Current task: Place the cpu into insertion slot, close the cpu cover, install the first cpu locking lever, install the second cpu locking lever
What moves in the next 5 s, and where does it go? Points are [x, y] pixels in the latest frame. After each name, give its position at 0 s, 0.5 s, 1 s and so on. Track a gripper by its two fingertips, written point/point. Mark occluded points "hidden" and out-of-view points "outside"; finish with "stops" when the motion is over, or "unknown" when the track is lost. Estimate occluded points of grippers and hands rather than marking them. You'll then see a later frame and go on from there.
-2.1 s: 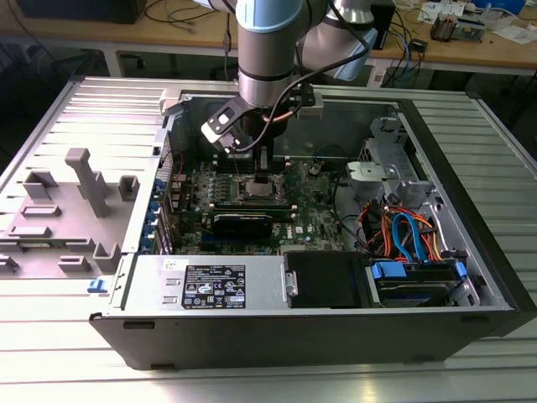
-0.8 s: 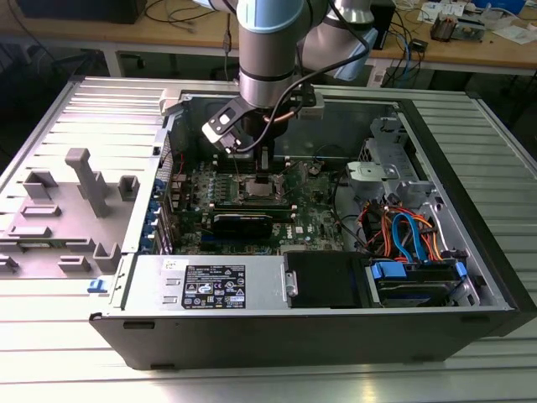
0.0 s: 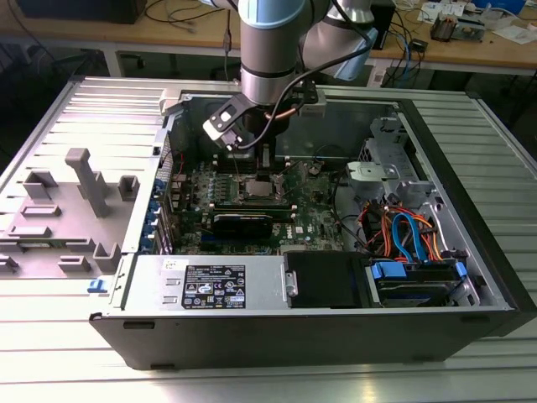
gripper: [263, 179]/[263, 179] [265, 179]/[265, 179] [266, 179]/[266, 179] [267, 178]/[267, 177] [268, 178]/[268, 178] [269, 176]/[269, 176] [269, 175]/[269, 175] [269, 175]/[269, 174] [269, 173]/[269, 173] [271, 173]/[271, 173] [273, 171]/[273, 171]

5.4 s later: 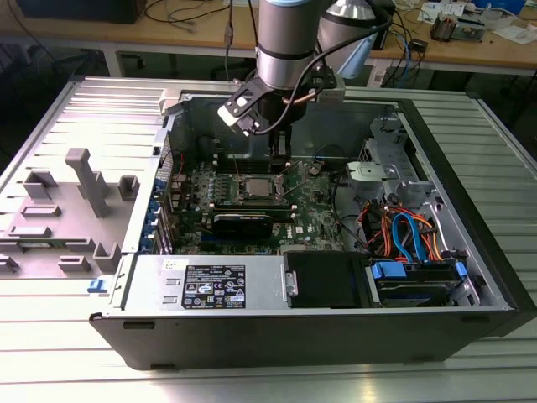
gripper: [276, 170]/[276, 169] [280, 169]/[280, 169] [285, 166]/[285, 166] [292, 165]/[292, 165] [298, 163]/[298, 163] [307, 163]/[306, 163] [311, 163]/[311, 163] [316, 163]/[316, 163] [317, 166]/[317, 165] [316, 170]/[316, 169] [315, 173]/[315, 173]

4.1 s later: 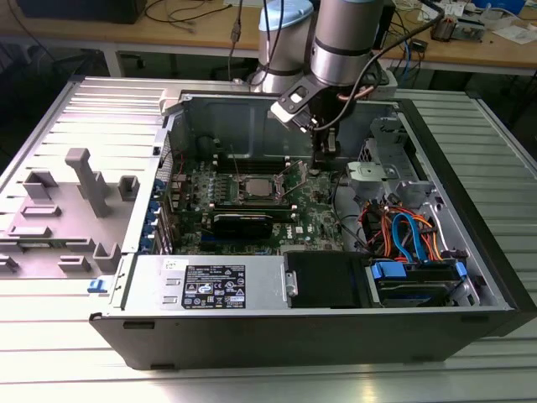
metal CPU socket cover: [292, 179] [292, 179] [292, 179] [291, 178] [291, 178] [290, 177] [288, 176] [284, 175] [280, 174] [275, 177] [270, 180]
gripper: [317, 166]/[317, 166] [316, 171]/[316, 171] [315, 174]/[315, 173] [313, 173]/[313, 173] [311, 173]/[311, 173] [308, 172]/[308, 172] [307, 170]/[306, 169] [300, 169]/[300, 169] [294, 169]/[294, 169] [289, 169]/[289, 169] [281, 169]/[281, 169]

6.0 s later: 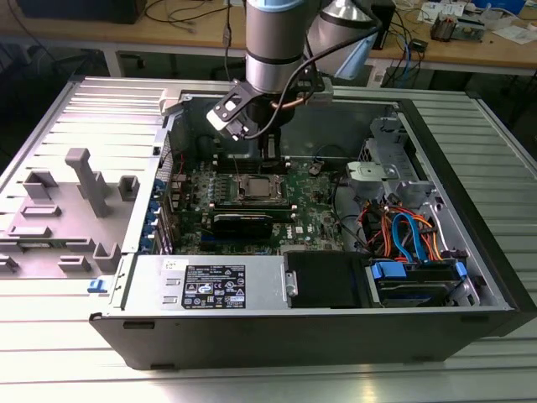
gripper: [266, 171]/[266, 171] [262, 175]/[262, 175] [250, 185]/[250, 184] [250, 186]/[250, 186] [250, 183]/[250, 183] [255, 183]/[255, 183] [255, 183]/[255, 183] [255, 183]/[255, 183] [257, 183]/[257, 183] stops

